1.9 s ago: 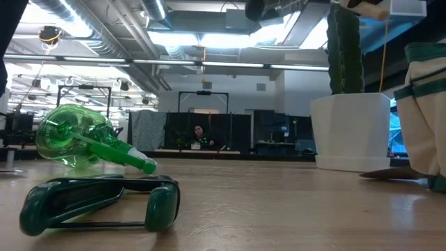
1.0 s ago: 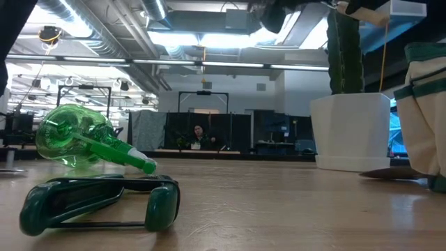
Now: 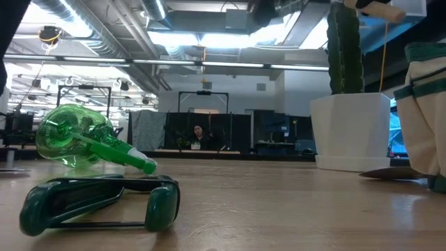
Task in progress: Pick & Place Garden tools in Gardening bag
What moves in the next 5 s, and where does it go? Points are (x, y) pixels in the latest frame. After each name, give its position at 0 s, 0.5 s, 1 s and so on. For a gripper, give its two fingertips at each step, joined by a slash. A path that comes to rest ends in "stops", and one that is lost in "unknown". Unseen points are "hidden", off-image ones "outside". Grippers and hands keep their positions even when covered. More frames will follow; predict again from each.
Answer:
hand rake with wooden handle: (354, 3) (362, 1) (367, 2) (367, 1) hidden hidden hidden hidden hidden (376, 1) hidden
robot's right gripper: (361, 5)/(364, 9) outside/(357, 1) outside outside outside outside outside outside outside outside outside

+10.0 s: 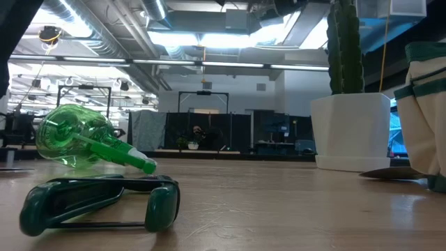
robot's left gripper: outside outside outside outside outside outside outside (251, 12)/outside (235, 14)/outside (273, 1)/outside (283, 28)/outside

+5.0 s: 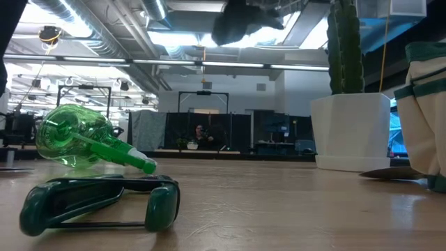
hand rake with wooden handle: hidden hidden (429, 1) (422, 4) (407, 12) (404, 25) (399, 33) (390, 43) (391, 33) (391, 30) (384, 38)
robot's left gripper: (283, 28)/outside (291, 53)/(308, 31) (287, 54)/(306, 36) (290, 50)/(309, 31) (293, 47)/(312, 27) (295, 44)/(315, 22) stops
robot's right gripper: outside outside outside outside outside outside (363, 2)/(363, 3) (353, 11)/(353, 12) outside/(352, 0) (356, 3)/(356, 3) (348, 2)/(348, 3)

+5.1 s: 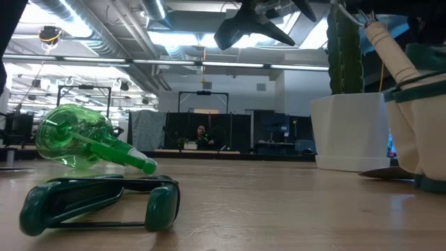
hand rake with wooden handle: (383, 40) (395, 50) (406, 64) (417, 80) (424, 91) (416, 85) (409, 79) (406, 77) stops
beige and green gardening bag: (422, 118) (420, 117) (425, 117) (430, 118) (435, 118) stops
robot's left gripper: (294, 44)/(314, 23) (293, 47)/(312, 27) (294, 46)/(313, 26) (293, 46)/(313, 26) (293, 47)/(312, 27) (296, 44)/(315, 23) (298, 43)/(316, 23) (302, 38)/(321, 15) (325, 42)/(325, 42) (330, 75)/(330, 75) (341, 74)/(341, 74)
robot's right gripper: (346, 4)/(347, 4) (350, 15)/(350, 15) (357, 37)/(357, 38) (371, 60)/(371, 60) (377, 69)/(375, 74) (365, 11)/(361, 32) (385, 37)/(381, 49) (394, 33)/(390, 44) outside/(392, 7) outside outside

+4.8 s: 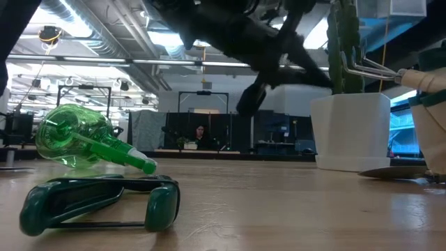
hand rake with wooden handle: (406, 77) (406, 77) (407, 75) (412, 70) (421, 71) (433, 58) (438, 54) (439, 54) (441, 48) stops
robot's left gripper: (334, 86)/(334, 86) (342, 73)/(342, 73) (349, 66)/(349, 66) (355, 55)/(355, 55) (356, 53)/(356, 53) (438, 27)/(438, 27) (426, 48)/(426, 48) (433, 39)/(439, 31) (403, 63)/outside (379, 31)/outside outside
robot's right gripper: outside outside outside outside (443, 64)/(443, 65) (441, 67)/(441, 68) (433, 70)/(433, 71) (429, 73)/(429, 73) (433, 73)/(433, 73) (400, 40)/(400, 40) outside

